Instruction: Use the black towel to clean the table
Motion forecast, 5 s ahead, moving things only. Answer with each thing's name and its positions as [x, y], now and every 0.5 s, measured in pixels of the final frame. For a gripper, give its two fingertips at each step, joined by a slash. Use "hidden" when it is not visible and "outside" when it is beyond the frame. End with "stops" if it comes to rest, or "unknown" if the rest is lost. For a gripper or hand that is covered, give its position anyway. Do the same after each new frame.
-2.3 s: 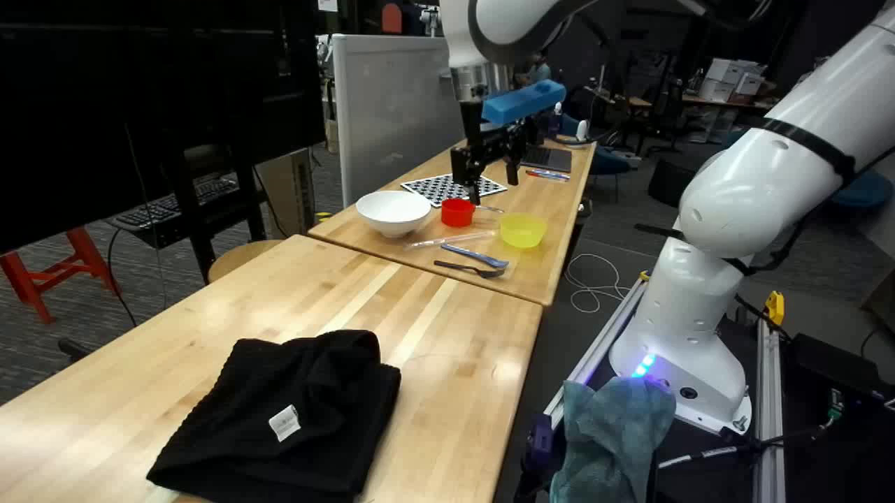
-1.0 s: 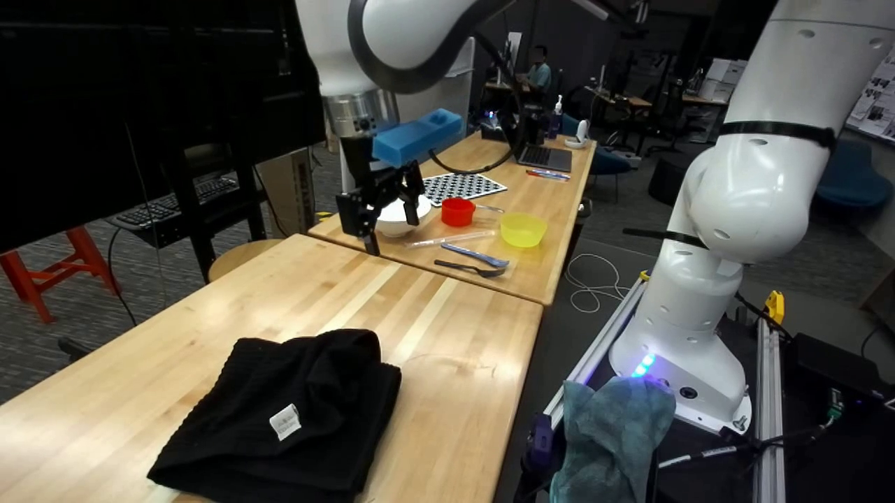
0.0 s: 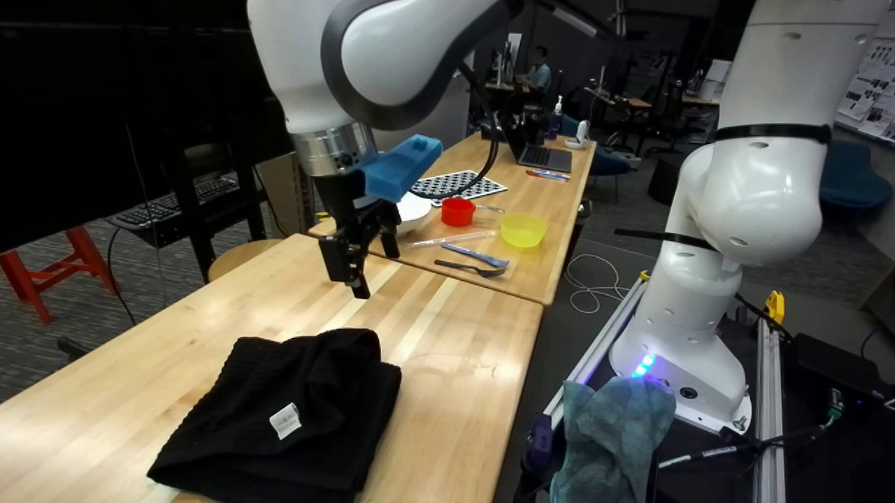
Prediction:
black towel: [282, 418] [282, 418] [282, 418] [282, 418] [282, 420] [276, 423] [277, 423] [278, 423] [292, 416] [348, 385] [395, 354]
gripper: [393, 259]/[366, 296] [373, 291]/[347, 333] [338, 335]/[311, 386] [329, 353]/[304, 406] [327, 372]/[303, 425] [315, 384]/[301, 415] [307, 394]/[303, 404] [307, 395]/[303, 404] [316, 390]/[311, 399] [371, 360]/[367, 367] [412, 332]/[409, 338]

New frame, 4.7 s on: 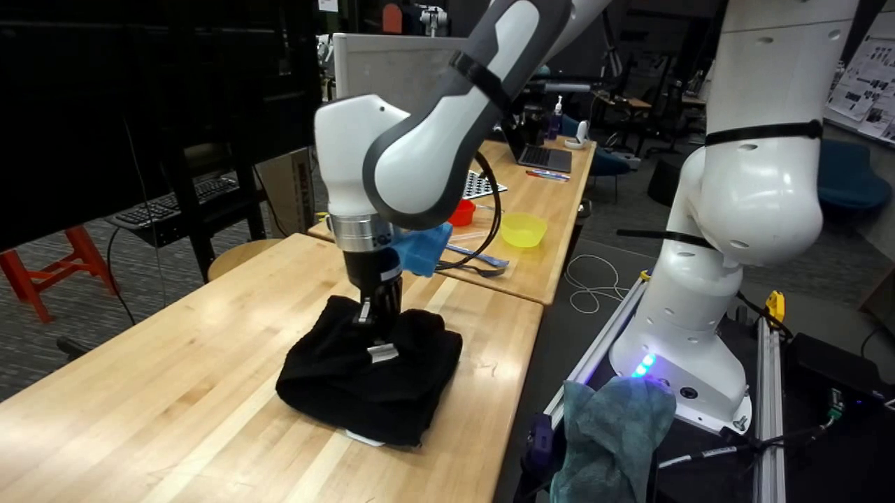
black towel: [371, 372] [406, 345] [434, 324] [444, 315] [455, 306] [464, 298] [463, 298] [451, 308] [418, 333] [380, 359] [343, 386]
gripper: [390, 348]/[387, 355] [419, 326]/[417, 331] [443, 308]/[441, 313] [459, 296]/[457, 301] [470, 289]/[468, 292] [472, 287]/[470, 291] [471, 288]/[469, 292] [459, 295]/[458, 300] [430, 315]/[428, 321] [395, 337]/[394, 344] [360, 359]/[358, 366]

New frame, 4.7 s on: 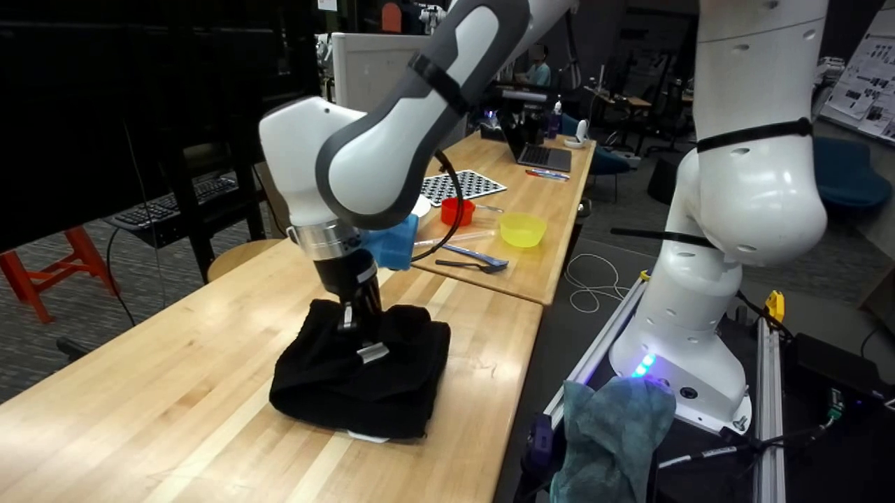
black towel: [362, 372] [327, 398] [297, 419] [279, 427] [277, 421] [291, 387] [316, 349] [347, 317] [365, 303] [369, 314] [372, 328]
gripper: [379, 347]/[377, 354] [344, 369]/[342, 377] [318, 387]/[316, 397] [304, 393]/[301, 403] [303, 385]/[300, 395] [310, 361]/[307, 369] [334, 325]/[332, 331] [363, 299]/[361, 304] [377, 290]/[375, 295] [379, 293]/[378, 298] [380, 310]/[380, 317]

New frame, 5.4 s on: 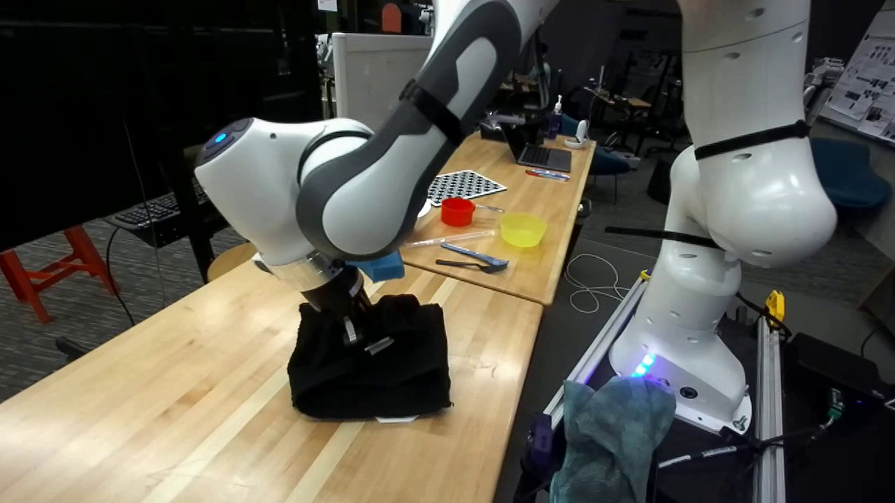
black towel: [369, 361] [371, 406] [362, 435] [328, 451] [276, 461] [227, 455] [219, 423] [220, 387] [260, 345] [302, 329] [348, 341]
gripper: [378, 338]/[379, 346] [377, 376]/[379, 385] [367, 408]/[370, 419] [337, 431]/[340, 443] [288, 446]/[290, 459] [246, 440]/[245, 453] [233, 407]/[231, 418] [248, 355]/[244, 364] [286, 320]/[283, 327] [320, 308]/[317, 314] [363, 316]/[361, 323]

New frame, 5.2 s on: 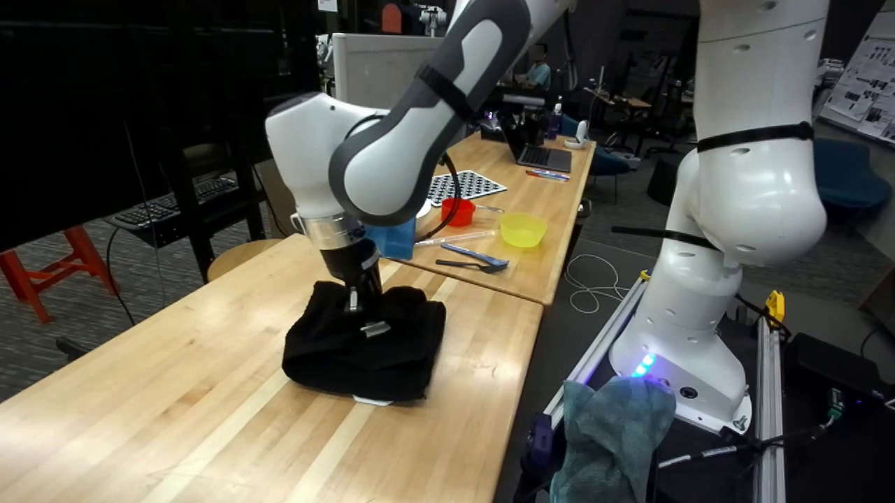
black towel: [366, 345] [401, 370] [415, 380] stops
gripper: [380, 325]/[378, 332] [411, 347]/[411, 355] [423, 357]/[424, 365] [424, 358]/[425, 366] [424, 352]/[429, 379] [428, 342]/[437, 387] [428, 339]/[438, 384] [414, 324]/[422, 371] [391, 287]/[393, 334] [377, 247]/[371, 295] [377, 227]/[367, 277]

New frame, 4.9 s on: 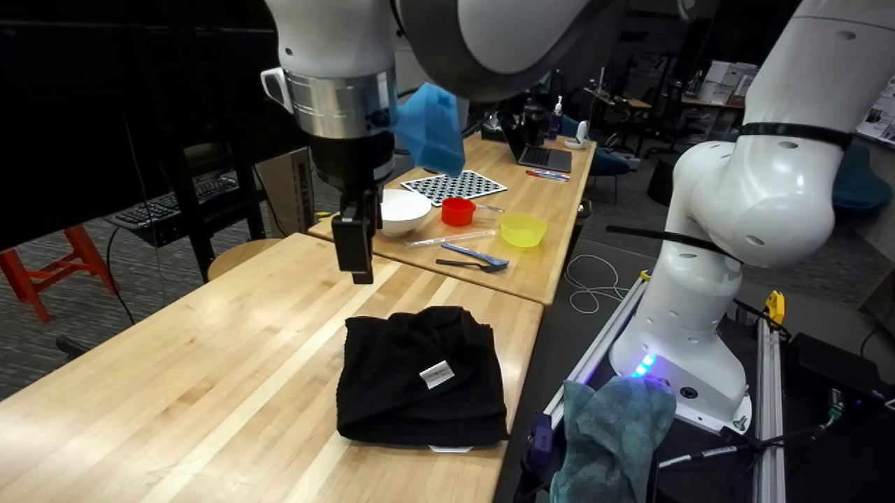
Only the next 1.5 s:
gripper: [375, 231]/[367, 280] [386, 211]/[374, 263] [406, 190]/[384, 230] [437, 152]/[409, 178]

